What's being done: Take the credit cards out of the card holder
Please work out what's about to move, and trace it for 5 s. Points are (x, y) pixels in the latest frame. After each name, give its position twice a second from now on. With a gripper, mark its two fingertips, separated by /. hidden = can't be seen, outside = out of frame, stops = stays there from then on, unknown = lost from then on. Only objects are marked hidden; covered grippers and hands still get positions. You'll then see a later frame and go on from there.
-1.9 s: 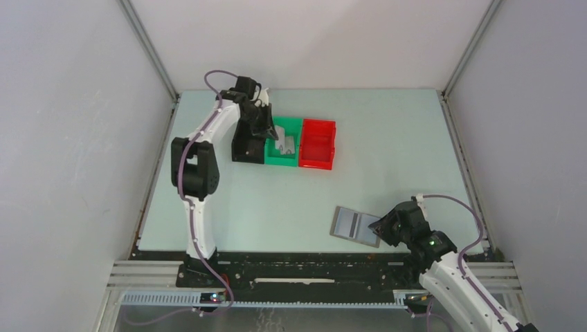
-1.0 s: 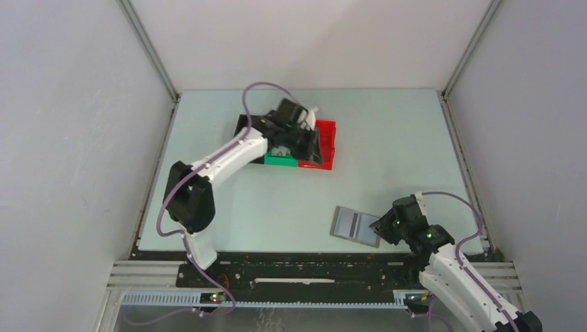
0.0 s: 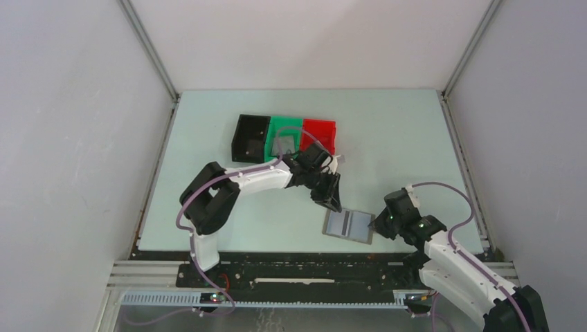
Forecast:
robot's left gripper: (338, 210)/(341, 210) (333, 217)/(336, 217) (333, 217)/(336, 217) (332, 218)/(337, 218) (337, 221)/(340, 221) (337, 220)/(341, 220) (342, 220)/(343, 220) (339, 219)/(343, 219) (335, 215)/(339, 215) (329, 211)/(335, 212) (326, 211)/(332, 212)
robot's right gripper: (370, 226)/(370, 226) (361, 223)/(361, 223) (364, 220)/(366, 221) (349, 222)/(352, 224) (353, 223)/(356, 225) (353, 222)/(355, 224) (349, 223)/(351, 224) (363, 223)/(363, 223) (369, 226)/(371, 227) (365, 224)/(367, 226) (365, 224)/(366, 225)

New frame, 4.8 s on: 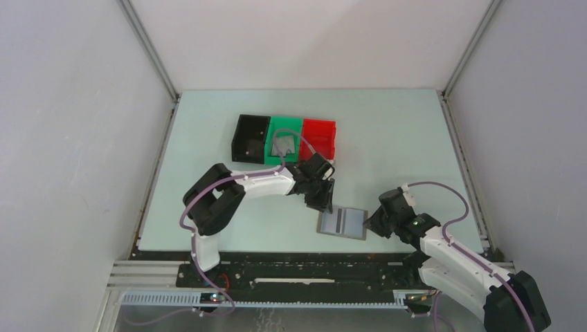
robot's left gripper: (325, 211)/(331, 212) (328, 212)/(333, 213) (337, 213)/(342, 213) (344, 216)/(348, 216) (344, 213)/(350, 214) (342, 223)/(349, 223) stops

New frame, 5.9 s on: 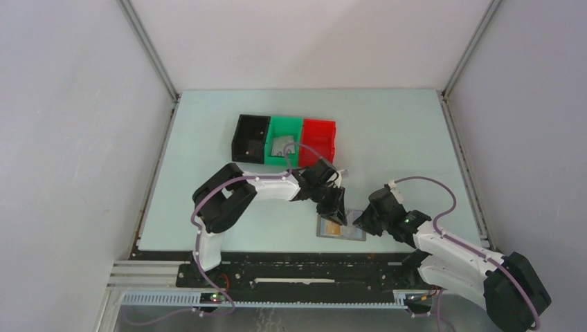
silver credit card: (349, 224) (349, 224) (349, 224) (346, 223) (343, 222) (336, 220) (338, 220) (338, 220) (338, 219) (338, 218) (313, 197)
robot's left gripper: (343, 223)/(346, 223) (338, 222)/(345, 222) (340, 222)/(346, 222) (343, 221)/(343, 221) (335, 220)/(335, 220) (329, 218)/(329, 218) (331, 218)/(331, 218) (331, 217)/(331, 217) (330, 217)/(334, 217) (333, 216)/(333, 216) (309, 194)/(309, 194)
robot's right gripper: (355, 223)/(357, 224) (355, 223)/(357, 224) (355, 223)/(357, 224) (355, 223)/(357, 224) (355, 223)/(357, 225) (355, 223)/(357, 224) (356, 222)/(358, 223) (348, 223)/(350, 224) (343, 223)/(345, 224) (342, 222)/(345, 224) (350, 217)/(355, 220)

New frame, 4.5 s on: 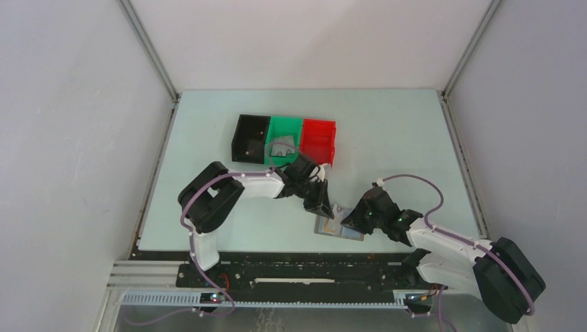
silver credit card: (338, 217) (311, 193) (272, 136) (277, 132) (280, 141) (283, 146) hidden (283, 146) stops
robot's left gripper: (333, 216)/(333, 216) (307, 191)/(307, 191) (269, 136)/(269, 136) (274, 135)/(274, 135) (275, 138)/(279, 137) (290, 147)/(294, 146) (320, 198)/(323, 197) (324, 214)/(327, 214) (323, 217)/(325, 217) stops
robot's right gripper: (342, 222)/(345, 224) (350, 216)/(355, 220) (351, 217)/(355, 220) (353, 217)/(357, 221) (354, 218)/(358, 221) (348, 216)/(352, 219) (337, 214)/(341, 216) (337, 214)/(341, 217) (337, 216)/(340, 218) (341, 217)/(341, 217) (350, 219)/(350, 219)

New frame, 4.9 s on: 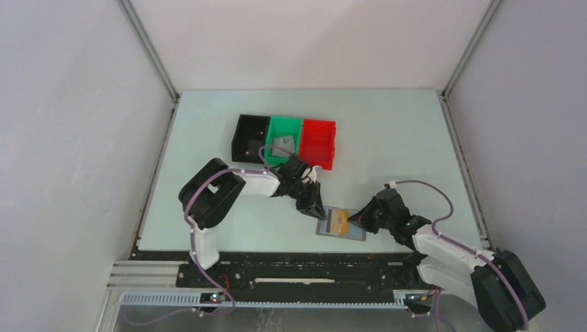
orange credit card: (339, 221) (340, 222) (339, 222) (340, 222) (341, 222) (347, 222) (349, 220) (347, 214) (343, 207) (337, 199) (335, 195)
robot's left gripper: (324, 218)/(326, 218) (324, 218)/(325, 218) (326, 218)/(328, 218) (332, 222)/(333, 222) (332, 222)/(333, 222) (332, 221)/(333, 221) (328, 211)/(330, 211) (326, 198)/(331, 198) (326, 200)/(330, 198) (330, 196)/(333, 194) (332, 195)/(333, 194)
robot's right gripper: (350, 219)/(350, 219) (357, 219)/(357, 219) (350, 214)/(353, 217) (345, 217)/(348, 220) (346, 219)/(346, 219) (354, 219)/(354, 219) (358, 219)/(358, 219) (357, 214)/(357, 214) (350, 205)/(350, 205) (344, 196)/(344, 196) (341, 193)/(341, 193)

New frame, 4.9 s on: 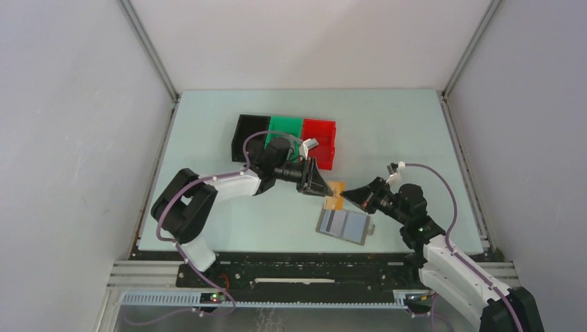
orange credit card: (335, 195) (333, 195) (319, 176) (302, 146) (306, 128) (317, 133) (320, 138) (316, 142) stops
robot's left gripper: (331, 195)/(333, 194) (334, 193)/(334, 193) (309, 160)/(309, 160) (291, 139)/(291, 139) (309, 127)/(309, 127) (322, 131)/(322, 131) (321, 137)/(325, 136) (313, 124)/(318, 123) (314, 166)/(319, 165) (328, 205)/(332, 204) (324, 214)/(329, 213)
robot's right gripper: (341, 193)/(341, 193) (340, 193)/(340, 193) (351, 201)/(355, 205) (357, 208)/(363, 212) (361, 206)/(367, 211) (361, 207)/(367, 212) (362, 204)/(368, 209) (362, 202)/(368, 207) (344, 204)/(349, 207) (347, 215)/(349, 216) (367, 224)/(369, 226)

